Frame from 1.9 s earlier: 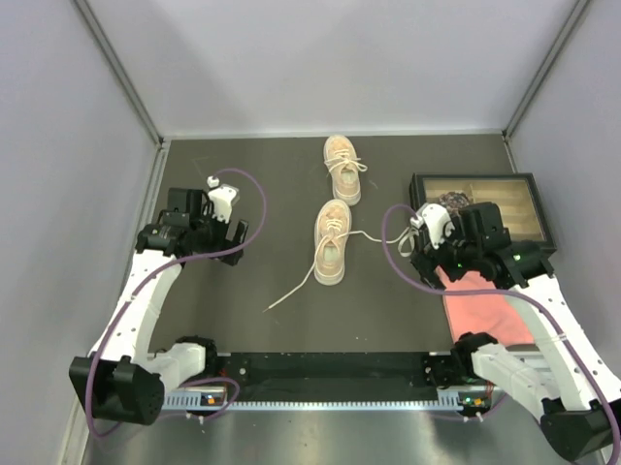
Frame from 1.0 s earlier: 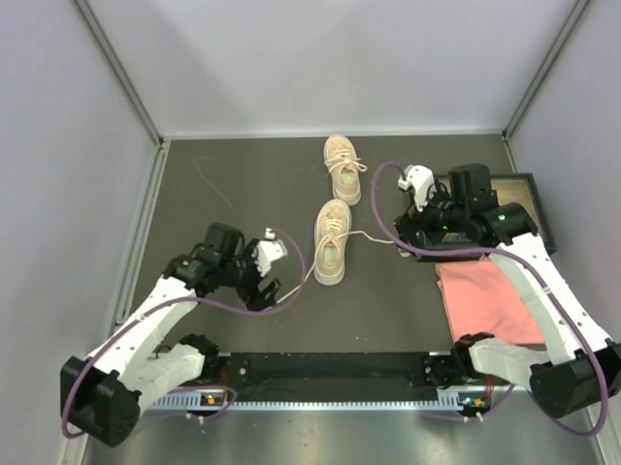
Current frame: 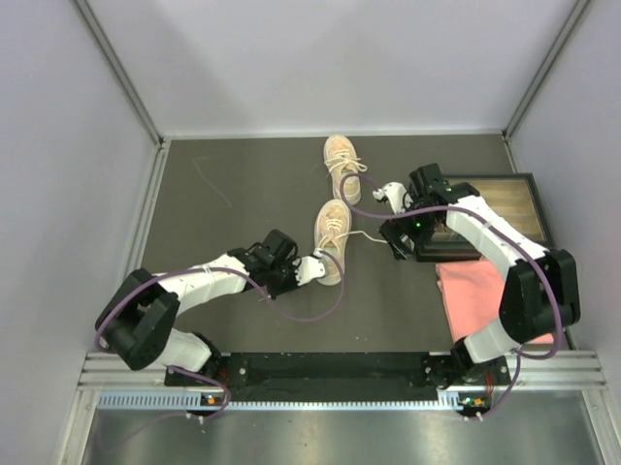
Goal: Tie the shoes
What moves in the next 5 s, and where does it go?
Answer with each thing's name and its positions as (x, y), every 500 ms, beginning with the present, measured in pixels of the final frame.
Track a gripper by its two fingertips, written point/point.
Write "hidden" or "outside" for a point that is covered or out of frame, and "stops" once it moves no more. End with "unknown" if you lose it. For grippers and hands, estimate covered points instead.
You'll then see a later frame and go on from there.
robot's left gripper: (288, 289)/(288, 289) (291, 277)/(291, 277) (286, 263)/(286, 263) (285, 243)/(285, 243) (289, 249)/(289, 249) (292, 269)/(292, 269) (308, 207)/(308, 207) (308, 189)/(308, 189) (283, 196)/(296, 199) (279, 219)/(278, 233) (291, 239)/(287, 246)
robot's right gripper: (397, 257)/(415, 236) (391, 243)/(402, 225) (394, 245)/(397, 237) (374, 200)/(374, 200) (314, 207)/(314, 207) (292, 228)/(300, 215) (350, 180)/(366, 170) (365, 217)/(372, 213) (356, 219)/(361, 213) (360, 217)/(370, 209) (362, 218)/(372, 211)

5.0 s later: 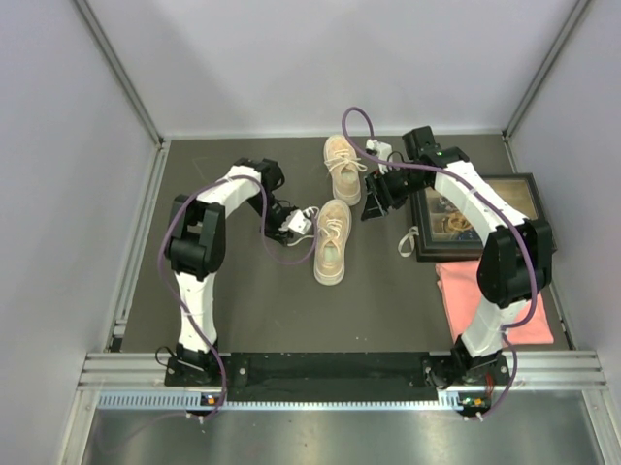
robot's left gripper: (291, 239)/(287, 246) (286, 244)/(285, 246) (292, 247)/(292, 247) (310, 239)/(310, 239) (330, 241)/(330, 241) (331, 231)/(331, 231) (331, 233)/(331, 233) (332, 230)/(332, 230) (338, 227)/(338, 227) stops
robot's right gripper: (362, 218)/(372, 211) (360, 215)/(368, 210) (352, 215)/(359, 212) (341, 223)/(346, 221) (339, 228)/(343, 227) (337, 229)/(342, 227) (337, 231)/(337, 231) (336, 229)/(336, 229) (336, 230)/(336, 230) (342, 224)/(345, 224) (351, 218)/(352, 218)

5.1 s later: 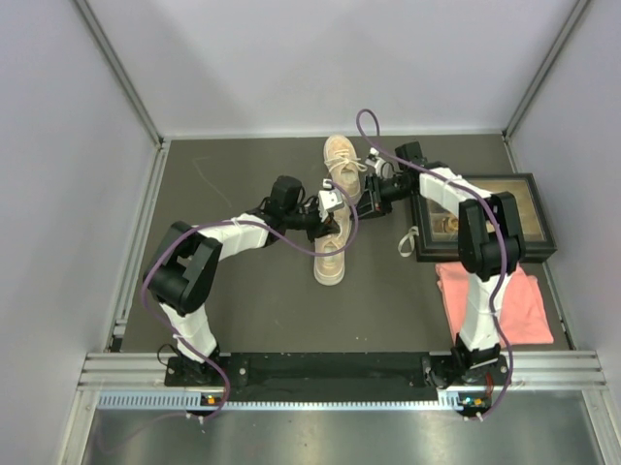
robot's left gripper: (341, 230)/(341, 230) (341, 231)/(341, 231) (342, 230)/(342, 230) (340, 231)/(340, 231) (341, 231)/(341, 231) (340, 231)/(340, 231) (338, 230)/(339, 233) (303, 204)/(308, 214) (302, 202)/(306, 213) (299, 211)/(299, 211) (265, 217)/(265, 217)
robot's right gripper: (350, 219)/(351, 219) (344, 224)/(344, 225) (342, 230)/(343, 231) (339, 229)/(340, 230) (339, 229)/(340, 229) (340, 229)/(340, 229) (343, 229)/(343, 229) (348, 230)/(348, 230) (352, 230)/(352, 230) (355, 229)/(355, 229) (366, 226)/(366, 226)

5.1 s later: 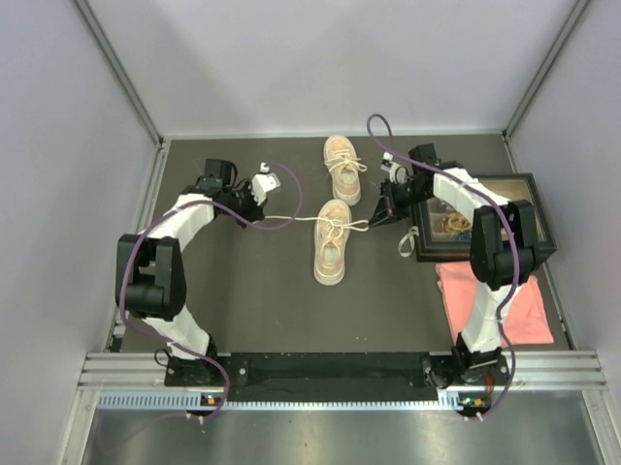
robot's left gripper: (264, 218)/(264, 218) (299, 240)/(299, 240) (319, 237)/(321, 250) (290, 251)/(296, 265) (292, 250)/(292, 250) (317, 264)/(317, 264) (365, 260)/(365, 265) (296, 268)/(301, 282) (299, 268)/(306, 279) (303, 272)/(306, 276) (300, 273)/(300, 273)
robot's right gripper: (369, 225)/(369, 225) (364, 207)/(364, 207) (345, 210)/(345, 210) (346, 211)/(346, 211) (346, 211)/(346, 211) (347, 211)/(347, 211) (346, 210)/(346, 210) (348, 216)/(348, 216) stops

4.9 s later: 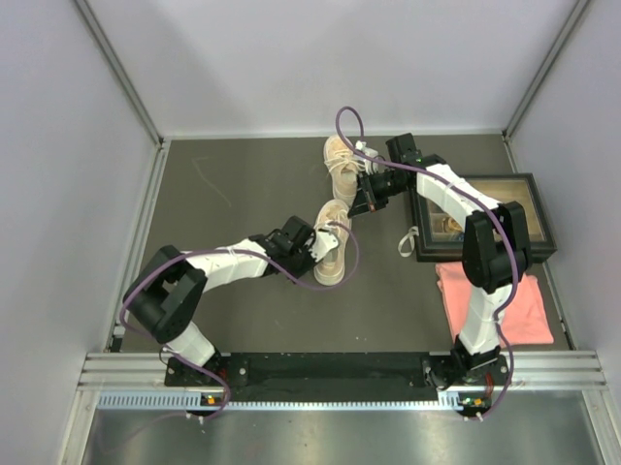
robot's left gripper: (301, 272)/(301, 272) (312, 260)/(312, 260) (325, 242)/(331, 251) (299, 251)/(309, 256) (308, 238)/(315, 239) (314, 240)/(314, 240) (289, 245)/(289, 245) (335, 255)/(335, 255) (352, 233)/(356, 237) (319, 208)/(327, 216) (327, 212)/(334, 220)
robot's right gripper: (348, 216)/(348, 216) (348, 216)/(348, 216) (347, 216)/(347, 216) (347, 218)/(347, 218) (347, 218)/(347, 218) (349, 217)/(349, 217) (356, 217)/(356, 217) (356, 217)/(356, 217) (350, 217)/(350, 217) (335, 215)/(335, 215) (333, 216)/(333, 216)

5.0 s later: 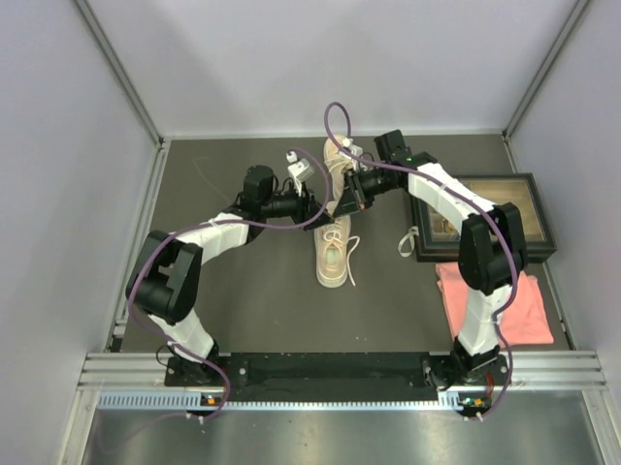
robot's left gripper: (328, 212)/(334, 219) (329, 215)/(329, 215) (328, 215)/(328, 215) (327, 217)/(327, 217) (326, 217)/(326, 217) (317, 216)/(317, 216) (307, 219)/(307, 219) (288, 208)/(288, 208) (288, 211)/(288, 211) (292, 221)/(292, 221) (288, 220)/(288, 220)
robot's right gripper: (333, 216)/(333, 216) (339, 209)/(345, 207) (354, 232)/(363, 229) (354, 238)/(360, 237) (352, 244)/(358, 244) (361, 249)/(361, 249) (387, 255)/(387, 255) (394, 260)/(394, 260) (378, 264)/(378, 264) (351, 268)/(351, 268) (363, 267)/(363, 267)

